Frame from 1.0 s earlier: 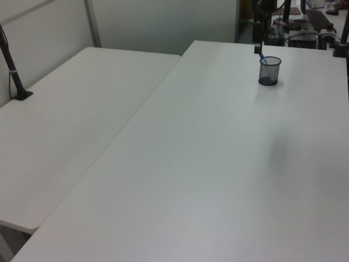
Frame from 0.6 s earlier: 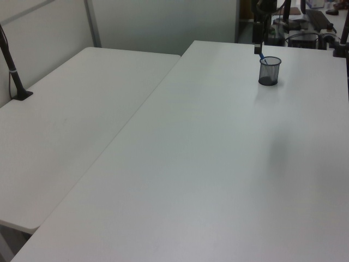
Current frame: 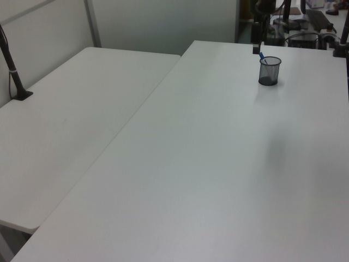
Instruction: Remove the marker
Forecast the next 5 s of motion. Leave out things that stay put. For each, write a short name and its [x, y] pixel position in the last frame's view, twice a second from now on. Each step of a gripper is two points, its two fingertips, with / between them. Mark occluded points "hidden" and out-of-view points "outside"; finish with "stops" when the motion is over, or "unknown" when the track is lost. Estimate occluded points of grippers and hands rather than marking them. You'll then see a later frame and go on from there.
white marker with blue cap: [267, 67] [267, 67] [267, 67] [267, 67] [267, 67] [267, 65] [266, 59] [263, 41] [262, 61] [264, 90] [260, 112]
gripper: [263, 42]/[257, 53] [265, 31]/[257, 41] [273, 34]/[267, 44] [267, 48]/[262, 57] [262, 54]/[260, 58] [261, 56]/[260, 59] [259, 48]/[258, 50] [258, 25]/[257, 26] [253, 49]/[252, 50] [253, 81]/[252, 83] [252, 89]/[249, 95]

